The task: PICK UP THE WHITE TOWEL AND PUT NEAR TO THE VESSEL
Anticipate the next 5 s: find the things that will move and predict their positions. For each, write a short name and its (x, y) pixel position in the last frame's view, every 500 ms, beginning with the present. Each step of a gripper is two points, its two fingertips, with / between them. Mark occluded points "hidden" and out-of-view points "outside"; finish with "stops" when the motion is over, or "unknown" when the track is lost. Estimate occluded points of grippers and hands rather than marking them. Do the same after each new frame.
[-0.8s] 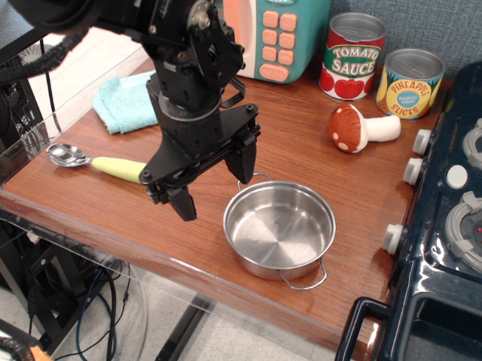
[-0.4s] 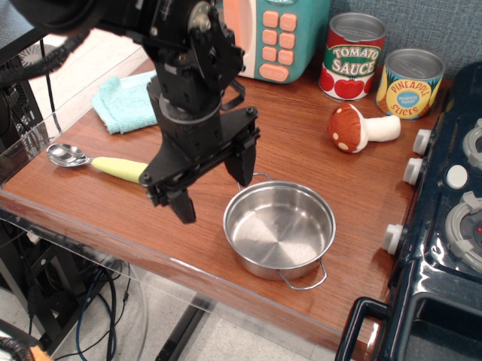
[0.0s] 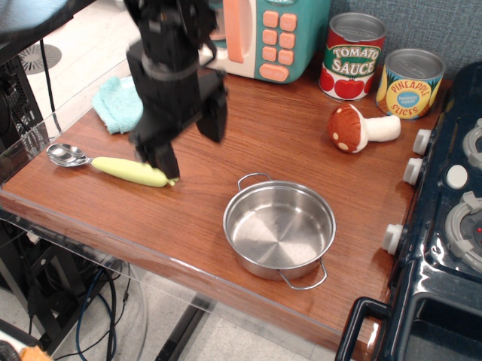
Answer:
light blue towel: (145, 99) (145, 99) (145, 99) (145, 99) (145, 99) (160, 104) (198, 116) (232, 137) (237, 164) (217, 188) (201, 200)
steel pot: (279, 229) (279, 229) (279, 229) (279, 229) (279, 229) (279, 229) (279, 229) (279, 229) (279, 234) (279, 244) (279, 250)
black robot gripper: (172, 178)/(217, 141) (154, 128)/(185, 94) (148, 123)/(174, 93) (141, 118)/(162, 92) (135, 113)/(151, 90) (149, 120)/(166, 96) (185, 132)/(206, 108) (216, 154)/(243, 129) (220, 184)/(251, 155) (199, 211)/(233, 179) (182, 224)/(217, 190)

